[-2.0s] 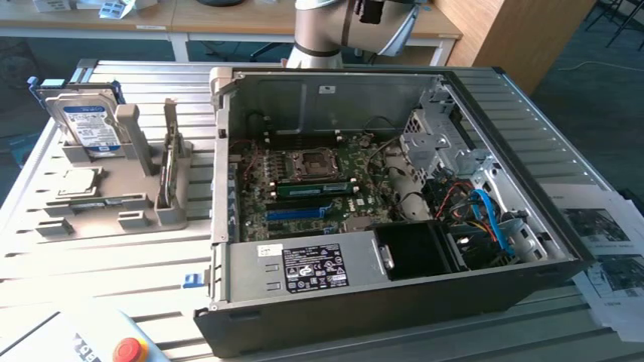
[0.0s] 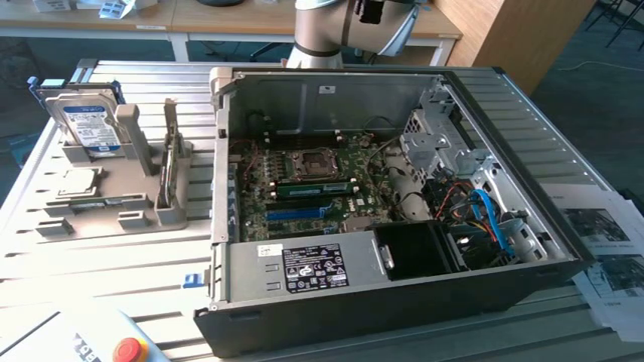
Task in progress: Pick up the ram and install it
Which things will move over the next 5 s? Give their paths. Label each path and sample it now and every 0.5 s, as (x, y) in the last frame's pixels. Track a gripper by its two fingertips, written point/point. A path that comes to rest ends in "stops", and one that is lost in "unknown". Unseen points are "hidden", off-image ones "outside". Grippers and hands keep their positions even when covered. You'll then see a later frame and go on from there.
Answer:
gripper: (363, 27)/(364, 32) (362, 35)/(363, 41) (361, 43)/(362, 49) (359, 51)/(361, 57) (358, 59)/(360, 65) (357, 67)/(359, 73) (356, 74)/(358, 80) (355, 81)/(357, 87) (354, 88)/(356, 94) (354, 94)/(355, 101) (353, 101)/(354, 108)

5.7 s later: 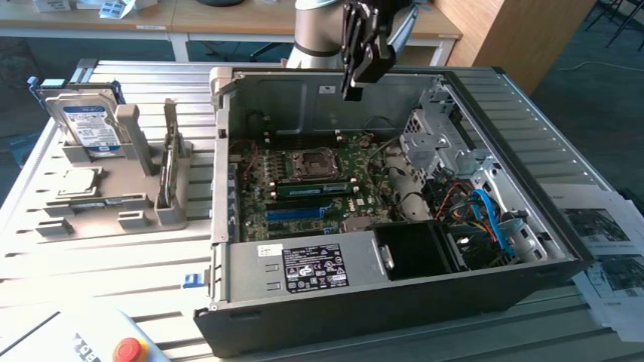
gripper: (351, 110)/(353, 117) (351, 116)/(352, 123) (350, 122)/(351, 129) (349, 128)/(350, 134) (348, 133)/(349, 140) (348, 135)/(349, 142) (348, 135)/(349, 142) (348, 135)/(349, 142) (348, 137)/(349, 144) (348, 142)/(349, 149) (347, 147)/(348, 154)

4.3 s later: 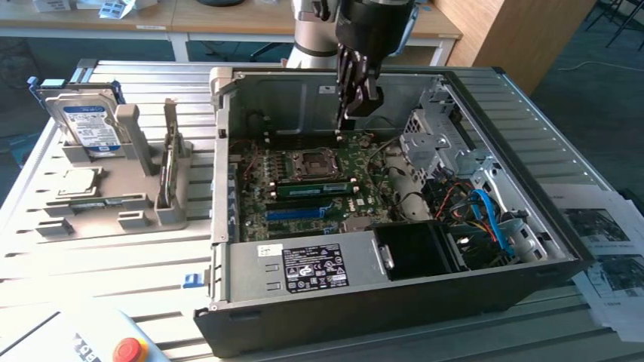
gripper: (348, 140)/(349, 147) (347, 146)/(348, 153) (347, 148)/(348, 155) (347, 148)/(348, 155) (347, 148)/(348, 155) (347, 150)/(348, 152) (347, 151)/(347, 151) (351, 151)/(351, 151) (358, 152)/(358, 153) (368, 154)/(368, 154) (373, 155)/(373, 155)

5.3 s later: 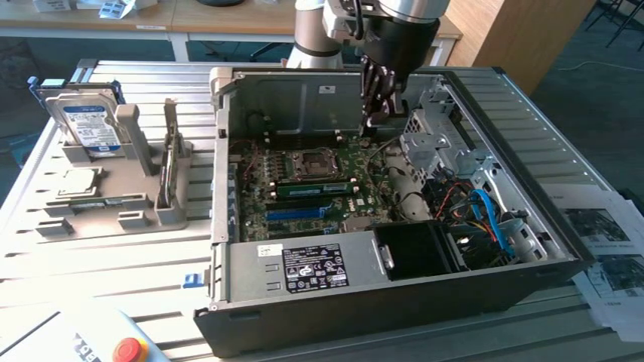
gripper: (373, 155)/(373, 155) (373, 155)/(373, 156) (372, 159)/(372, 159) (372, 162)/(372, 162) (371, 165)/(371, 165) (370, 167)/(370, 167) (370, 169)/(370, 170) (370, 171)/(370, 171) stops

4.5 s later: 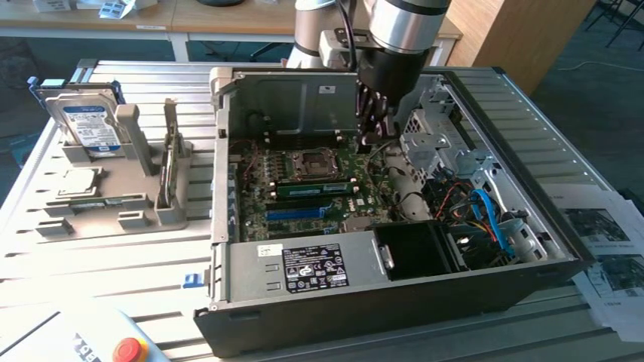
gripper: (369, 174)/(369, 174) (369, 175)/(369, 175) (369, 176)/(369, 176) (368, 177)/(369, 177) (368, 179)/(368, 179) (368, 182)/(368, 182) (367, 185)/(367, 185) (366, 187)/(366, 187) (366, 189)/(366, 189) stops

